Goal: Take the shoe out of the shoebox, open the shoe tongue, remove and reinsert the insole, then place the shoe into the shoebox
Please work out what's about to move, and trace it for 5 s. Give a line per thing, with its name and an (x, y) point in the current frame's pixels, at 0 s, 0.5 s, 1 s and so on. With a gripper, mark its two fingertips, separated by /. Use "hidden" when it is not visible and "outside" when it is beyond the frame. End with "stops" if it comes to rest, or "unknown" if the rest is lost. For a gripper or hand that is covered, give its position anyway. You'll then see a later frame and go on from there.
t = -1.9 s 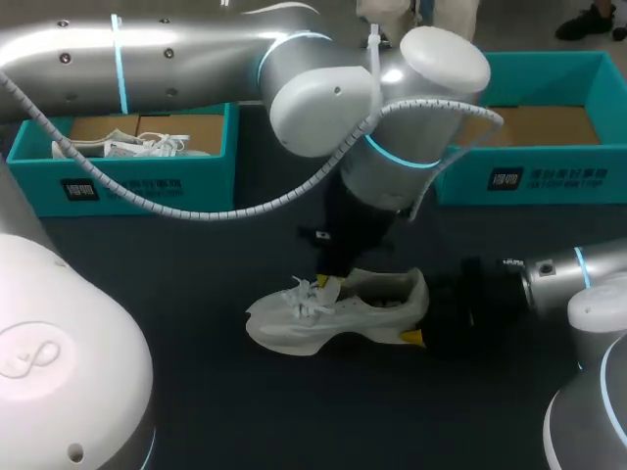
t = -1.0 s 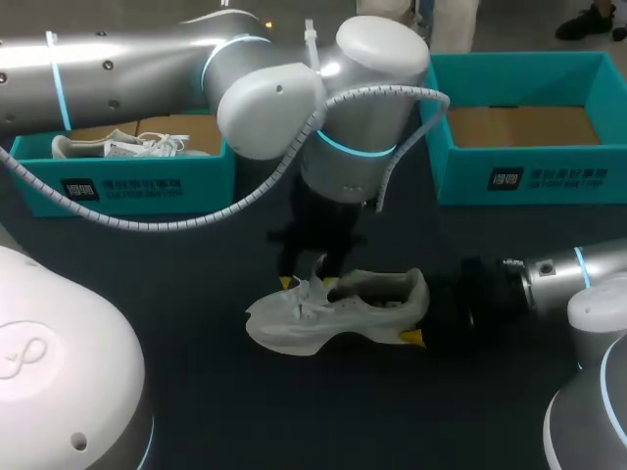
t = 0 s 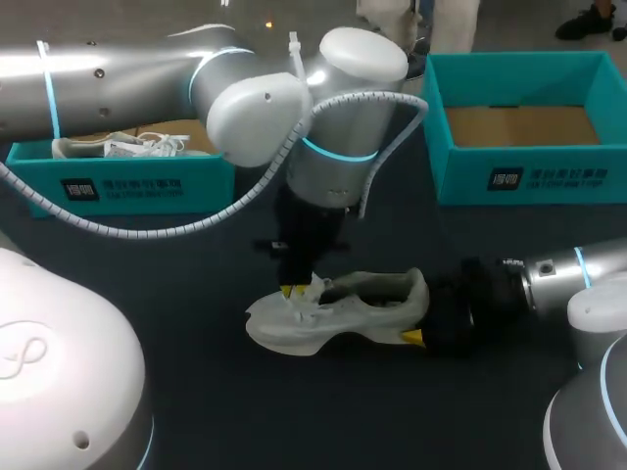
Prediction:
left gripper: (288, 299)/(294, 299) (283, 289)/(310, 295) (278, 279)/(325, 292) (276, 270)/(339, 291) (292, 267)/(344, 303) (314, 267)/(350, 312) (337, 271)/(350, 316) (351, 285)/(353, 311) (363, 296)/(364, 307) (368, 302)/(368, 313) (362, 304)/(362, 323)

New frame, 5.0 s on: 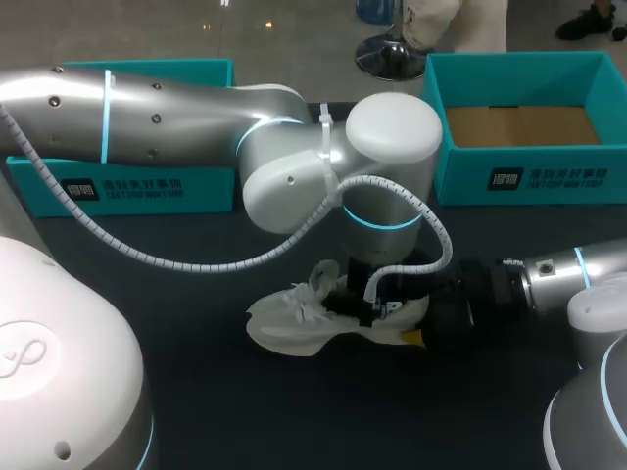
left gripper: (362, 304)/(362, 323) (362, 302)/(362, 323) (364, 299)/(364, 329) (362, 300)/(361, 330) (359, 301)/(357, 332) (362, 300)/(360, 330) (365, 299)/(363, 328) (362, 297)/(359, 325) (366, 295)/(364, 322) (375, 292)/(373, 317) (360, 299)/(359, 313)

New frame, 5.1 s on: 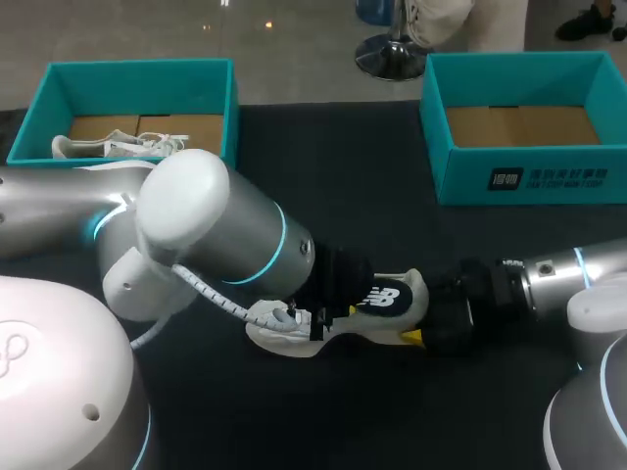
blue and black insole: (339, 306) (351, 305) (359, 303) (365, 302) (368, 299) (380, 265) (394, 222) (387, 181) (346, 140) (328, 133) (320, 123)
left gripper: (356, 301)/(355, 312) (369, 299)/(368, 309) (382, 300)/(381, 311) (393, 301)/(392, 310) (401, 298)/(400, 307) (408, 252)/(408, 260) (415, 194)/(418, 203) (399, 142)/(403, 151) (350, 100)/(353, 107) (329, 92)/(332, 99) (318, 77)/(321, 84)

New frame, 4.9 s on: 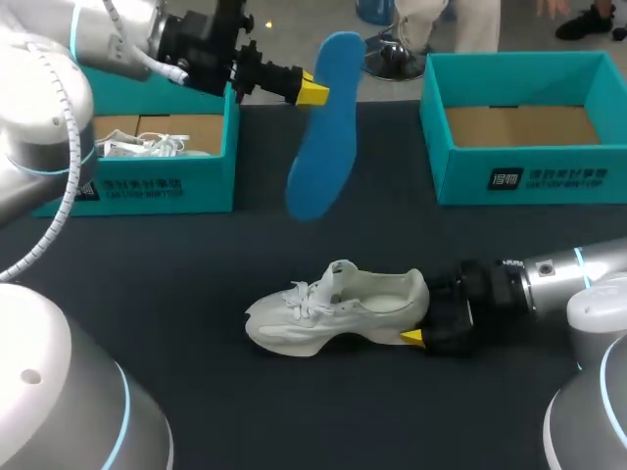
blue and black insole: (326, 130) (293, 92) (292, 69) (295, 59) (296, 57) (296, 57) (296, 57) (296, 57) (296, 58) stops
left gripper: (326, 87)/(329, 94) (286, 34)/(287, 42) (277, 13)/(278, 19) (277, 3)/(278, 9) stops
right gripper: (400, 335)/(403, 285) (400, 335)/(403, 285) (400, 335)/(403, 285) (400, 335)/(403, 285) (403, 328)/(403, 277) (423, 311)/(418, 260) (436, 288)/(429, 237) (437, 284)/(430, 232) (435, 287)/(430, 235) stops

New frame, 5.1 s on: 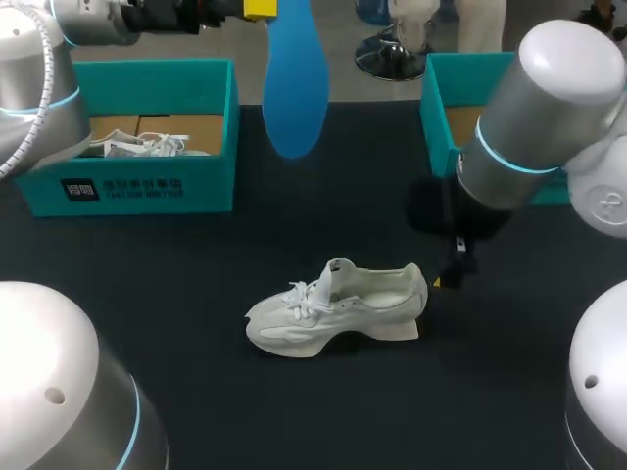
white sneaker: (339, 309) (339, 309) (339, 309) (339, 309) (339, 309) (340, 309) (346, 300) (356, 281) (363, 273) (365, 270) (366, 262)
right gripper: (433, 286)/(425, 234) (402, 277)/(395, 227) (383, 280)/(378, 231) (379, 291)/(376, 253) (379, 288)/(379, 273) (384, 285)/(384, 277) (388, 274)/(388, 267) (397, 251)/(397, 244) (402, 242)/(402, 234) (405, 239)/(405, 232) (408, 240)/(410, 233)

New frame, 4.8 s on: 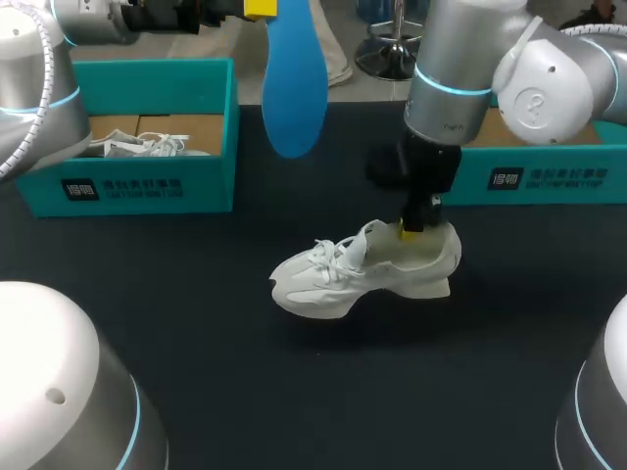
white sneaker: (366, 270) (366, 254) (372, 251) (377, 249) (368, 242) (366, 254) (361, 273) (355, 291) (350, 310) stops
right gripper: (407, 240)/(407, 232) (410, 241)/(414, 234) (415, 246)/(420, 241) (418, 251)/(425, 247) (401, 253)/(409, 255) (397, 268)/(405, 271) (389, 289)/(396, 292) (380, 310)/(387, 313) (372, 331)/(378, 334) (362, 312)/(393, 321) (354, 291)/(404, 308)

